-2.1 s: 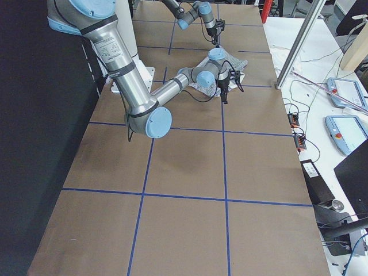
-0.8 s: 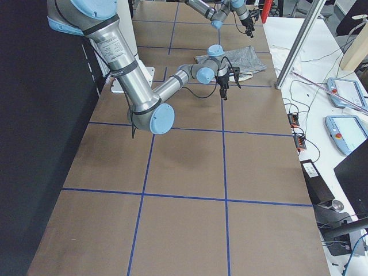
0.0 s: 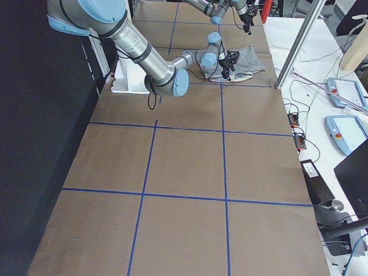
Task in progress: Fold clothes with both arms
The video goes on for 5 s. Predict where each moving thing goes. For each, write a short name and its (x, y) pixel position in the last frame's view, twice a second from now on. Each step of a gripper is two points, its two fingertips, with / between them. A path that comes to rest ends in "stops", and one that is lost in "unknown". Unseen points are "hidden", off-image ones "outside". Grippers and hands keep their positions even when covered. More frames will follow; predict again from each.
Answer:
striped shirt with white collar: (235, 66) (235, 66) (235, 66) (235, 66) (235, 66) (234, 67) (234, 70) (228, 76) (223, 83) stops
robot's left gripper: (252, 28)/(250, 36) (252, 28)/(250, 36) (252, 28)/(249, 36) (252, 28)/(249, 36) (251, 28)/(249, 36) (251, 27)/(248, 35) (249, 31)/(246, 38) (248, 33)/(245, 41) stops
robot's right gripper: (233, 72)/(230, 81) (233, 75)/(230, 82) (233, 76)/(230, 83) (233, 75)/(230, 81) (233, 77)/(231, 81) (234, 79)/(233, 80) (231, 82)/(231, 83) (220, 92)/(219, 93) (213, 98)/(212, 99) (212, 91)/(210, 100) (206, 77)/(205, 88)

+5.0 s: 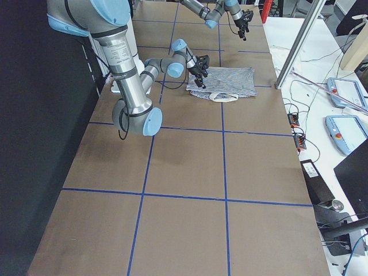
robot's left gripper: (247, 34)/(245, 42) (242, 37)/(239, 43) (231, 33)/(227, 38) stops
robot's right gripper: (206, 78)/(205, 88) (205, 71)/(205, 81) (201, 72)/(205, 79) (192, 78)/(198, 81) (189, 84)/(195, 86) (188, 86)/(193, 87) (190, 87)/(192, 87) (191, 86)/(192, 86) (189, 93)/(189, 94) (182, 93)/(183, 95) (187, 87)/(192, 93)

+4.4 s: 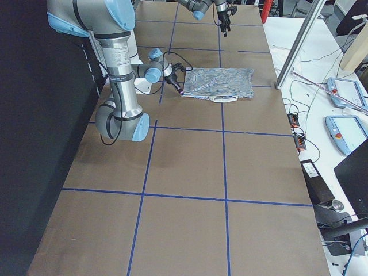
robot's right gripper: (183, 94)/(183, 95) (186, 87)/(190, 93) (193, 88)/(198, 94) (191, 91)/(196, 96) (191, 94)/(196, 99) (194, 100)/(199, 105) (197, 103)/(202, 108) (205, 91)/(210, 96) (209, 90)/(213, 95) (211, 96)/(217, 100) (217, 109)/(225, 113)

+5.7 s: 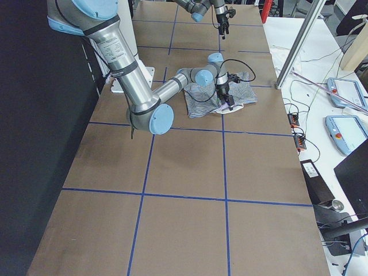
robot's left gripper: (227, 36)/(224, 41) (227, 36)/(224, 41) (228, 36)/(224, 41) (228, 36)/(224, 41) (228, 37)/(225, 41) (220, 46)/(218, 49) (205, 59)/(206, 61) (194, 71)/(196, 72) (190, 74)/(193, 75) (190, 77)/(192, 79) (187, 79)/(189, 81)
robot's right gripper: (223, 105)/(231, 110) (226, 96)/(232, 102) (227, 100)/(234, 105) (231, 106)/(239, 111) (241, 112)/(251, 118) (241, 105)/(249, 116) (235, 101)/(240, 114) (233, 102)/(238, 115) stops

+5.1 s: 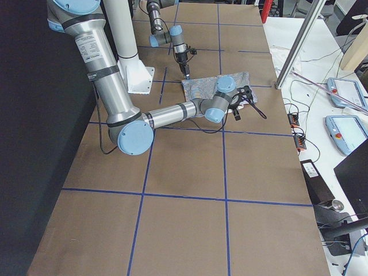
striped shirt with white collar: (219, 94) (219, 94) (219, 94) (219, 94) (219, 94) (219, 94) (218, 93) (216, 91) (214, 88) (212, 86) (211, 86)
robot's left gripper: (186, 79)/(188, 81) (185, 81)/(187, 82) (185, 81)/(186, 82) (184, 81)/(185, 82) (183, 82)/(184, 83) (184, 82)/(184, 83) (185, 77)/(185, 77) (184, 70)/(184, 70) (182, 67)/(182, 67) (182, 67)/(182, 67) (180, 68)/(180, 68)
robot's right gripper: (233, 105)/(238, 118) (233, 105)/(238, 118) (233, 106)/(238, 119) (233, 106)/(238, 119) (233, 107)/(237, 120) (233, 107)/(237, 121) (232, 107)/(236, 120) (224, 92)/(225, 106) (201, 79)/(197, 92) (193, 81)/(186, 90) (189, 86)/(183, 93)

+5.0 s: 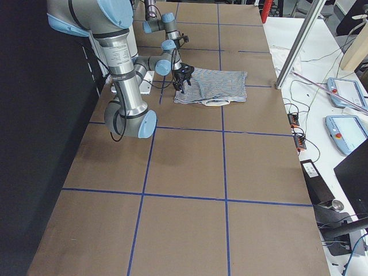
striped shirt with white collar: (211, 86) (211, 86) (210, 86) (210, 86) (210, 86) (207, 85) (198, 82) (188, 79) (189, 79) (192, 81) (194, 82)
robot's left gripper: (180, 68)/(180, 68) (179, 69)/(179, 69) (179, 69)/(179, 69) (178, 69)/(178, 69) (177, 70)/(177, 70) (176, 68)/(176, 68) (171, 55)/(171, 55) (168, 42)/(168, 42) (187, 48)/(187, 48) (199, 52)/(199, 52) (202, 58)/(202, 59)
robot's right gripper: (190, 86)/(183, 93) (186, 90)/(180, 97) (185, 93)/(179, 98) (185, 94)/(180, 99) (183, 96)/(182, 97) (183, 90)/(182, 90) (176, 74)/(176, 75) (170, 70)/(170, 70) (183, 74)/(182, 74) (194, 79)/(194, 79) (201, 83)/(201, 84)

